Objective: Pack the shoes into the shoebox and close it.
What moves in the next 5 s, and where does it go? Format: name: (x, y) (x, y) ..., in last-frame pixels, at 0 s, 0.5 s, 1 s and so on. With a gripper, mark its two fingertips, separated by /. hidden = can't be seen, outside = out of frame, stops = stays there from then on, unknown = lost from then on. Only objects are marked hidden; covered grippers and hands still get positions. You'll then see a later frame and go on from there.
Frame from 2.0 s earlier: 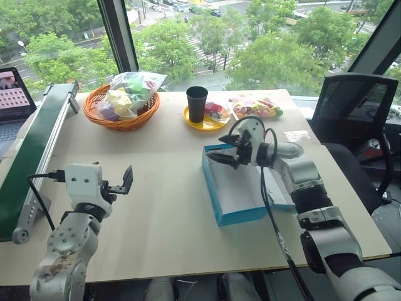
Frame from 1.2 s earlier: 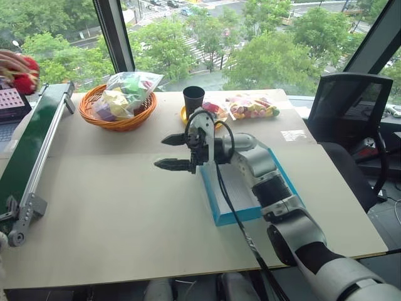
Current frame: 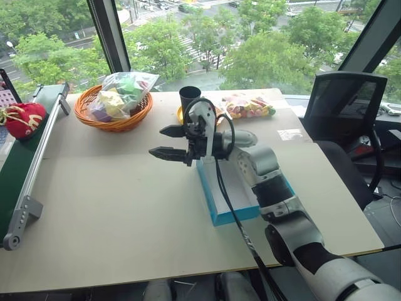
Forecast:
red shoe with yellow laces: (24, 120) (16, 142) (9, 166) (11, 174) (138, 101) (171, 74) (177, 61) (182, 61) (195, 67) (198, 69) (199, 86)
left gripper: outside outside (0, 186)/(6, 191) (0, 183)/(13, 191) (120, 106)/(144, 121) (151, 83)/(175, 97) (153, 77)/(175, 88) (160, 74)/(182, 87) (171, 80)/(193, 92) (173, 83)/(196, 95) (167, 100)/(197, 111)
right gripper: (148, 151)/(159, 131) (150, 152)/(161, 131) (151, 151)/(163, 131) (156, 147)/(167, 127) (173, 53)/(179, 70) (190, 38)/(194, 65) (203, 63)/(207, 86) (206, 63)/(207, 78) (208, 57)/(213, 71) (201, 62)/(208, 71) (203, 84)/(209, 88)

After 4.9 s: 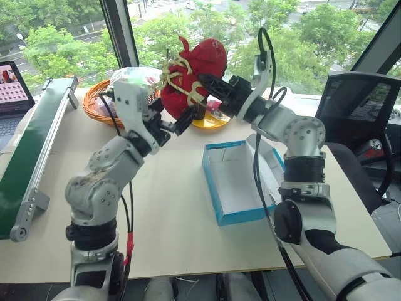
red shoe with yellow laces: (194, 78) (219, 118) (244, 158) (259, 185) (255, 185) (252, 187) (250, 187) stops
red shoe with yellow laces: hidden hidden hidden hidden hidden (43, 73) (43, 90) (38, 108) (23, 130) (10, 155) (6, 173)
blue shoebox with hinged lid: (244, 184) (252, 185) (259, 185) (266, 196) (262, 195) (260, 195) (258, 195) (258, 195) stops
left gripper: (167, 95)/(197, 105) (167, 119)/(194, 131) (166, 142)/(191, 158) (166, 152)/(189, 169) (165, 155)/(189, 172) (100, 162)/(132, 167) (22, 173)/(54, 172) (1, 185)/(11, 183) (0, 184)/(3, 182) outside outside
right gripper: (198, 77)/(205, 82) (222, 115)/(227, 114) (247, 153)/(249, 146) (259, 177)/(259, 164) (247, 175)/(248, 158) (198, 139)/(208, 121) (149, 138)/(162, 118) (140, 164)/(148, 138) (146, 164)/(154, 139) (149, 158)/(160, 134) (150, 154)/(161, 131)

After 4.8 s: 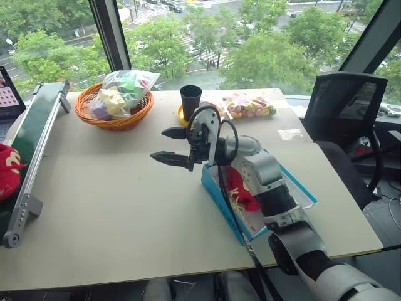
red shoe with yellow laces: (4, 172) (9, 175) (20, 161) (64, 121) (121, 96) (139, 96) (154, 94) (172, 92) (193, 90) (202, 88) (207, 78)
left gripper: outside outside (8, 150)/(15, 153) (46, 105)/(52, 107) (96, 74)/(102, 75) (122, 70)/(127, 71) (144, 66)/(150, 68) (162, 64)/(168, 66) (177, 63)/(183, 64) (186, 63)/(192, 65) (190, 66)/(196, 68)
right gripper: (150, 155)/(161, 132) (150, 153)/(161, 130) (150, 151)/(162, 129) (156, 129)/(167, 120) (166, 99)/(173, 109) (173, 103)/(179, 117) (177, 106)/(182, 123) (176, 105)/(180, 123) (180, 103)/(183, 122) (186, 98)/(188, 118) (193, 91)/(194, 108)

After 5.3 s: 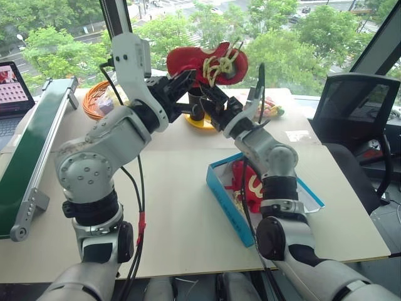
red shoe with yellow laces: (208, 66) (205, 63) (191, 122) (190, 118) (188, 113) (191, 113) (186, 110) (185, 106) stops
left gripper: (190, 70)/(196, 71) (187, 70)/(192, 71) (189, 70)/(194, 71) (190, 66)/(196, 68) (192, 63)/(197, 65) (194, 61)/(199, 62) stops
right gripper: (200, 84)/(200, 99) (205, 86)/(209, 94) (204, 85)/(207, 96) (209, 96)/(212, 106) (214, 107)/(217, 116) (220, 109)/(223, 121) (216, 112)/(220, 127) (204, 116)/(207, 132) (205, 108)/(207, 126) (202, 110)/(205, 129) (195, 109)/(200, 129)

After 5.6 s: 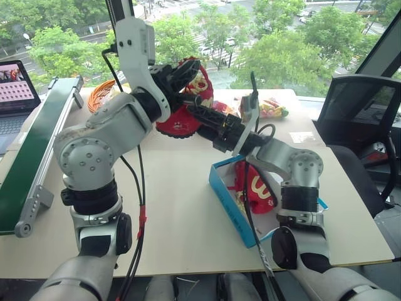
red shoe with yellow laces: (185, 105) (192, 97) (200, 89) (204, 88) (222, 66) (238, 67) (258, 61) (282, 70) (282, 123) (280, 158) (272, 184)
left gripper: (195, 60)/(200, 61) (193, 60)/(199, 61) (192, 59)/(198, 61) (192, 59)/(198, 60) (175, 68)/(184, 70) (169, 82)/(190, 88) (175, 102)/(195, 110) (174, 120)/(193, 128) (175, 144)/(190, 158) (178, 158)/(193, 173) (180, 164)/(196, 178)
right gripper: (187, 108)/(195, 129) (183, 112)/(190, 124) (183, 114)/(187, 119) (189, 111)/(191, 116) (209, 95)/(214, 99) (225, 94)/(229, 100) (252, 94)/(256, 96) (282, 103)/(286, 104) (292, 147)/(295, 145) (297, 177)/(300, 173) (293, 199)/(296, 194)

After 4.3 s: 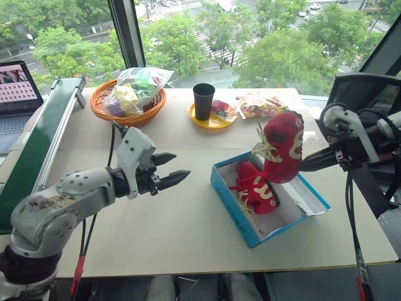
red shoe with yellow laces: (256, 188) (256, 188) (251, 189) (251, 186) (253, 187) (246, 187) (244, 179) stops
red shoe with yellow laces: (283, 147) (275, 174) (267, 196) (273, 189) (264, 200) (249, 203) (247, 191) (248, 189) (248, 189) (245, 189) (245, 190)
blue shoebox with hinged lid: (264, 196) (264, 196) (261, 196) (261, 193) (264, 196) (255, 195) (253, 185) stops
left gripper: (177, 156)/(190, 171) (181, 162)/(196, 176) (176, 167)/(193, 181) (175, 172)/(193, 184) (175, 172)/(194, 185) (167, 172)/(185, 184) (171, 164)/(190, 177) (175, 163)/(191, 180) (171, 163)/(187, 181) (169, 162)/(184, 180) (172, 161)/(187, 180)
right gripper: (298, 167)/(301, 164) (296, 191)/(299, 187) (285, 208)/(288, 203) (294, 199)/(296, 194) (284, 209)/(286, 204) (266, 204)/(268, 199) (253, 174)/(257, 162) (246, 165)/(250, 158) (232, 180)/(234, 173) (228, 174)/(232, 168) (235, 174)/(239, 169)

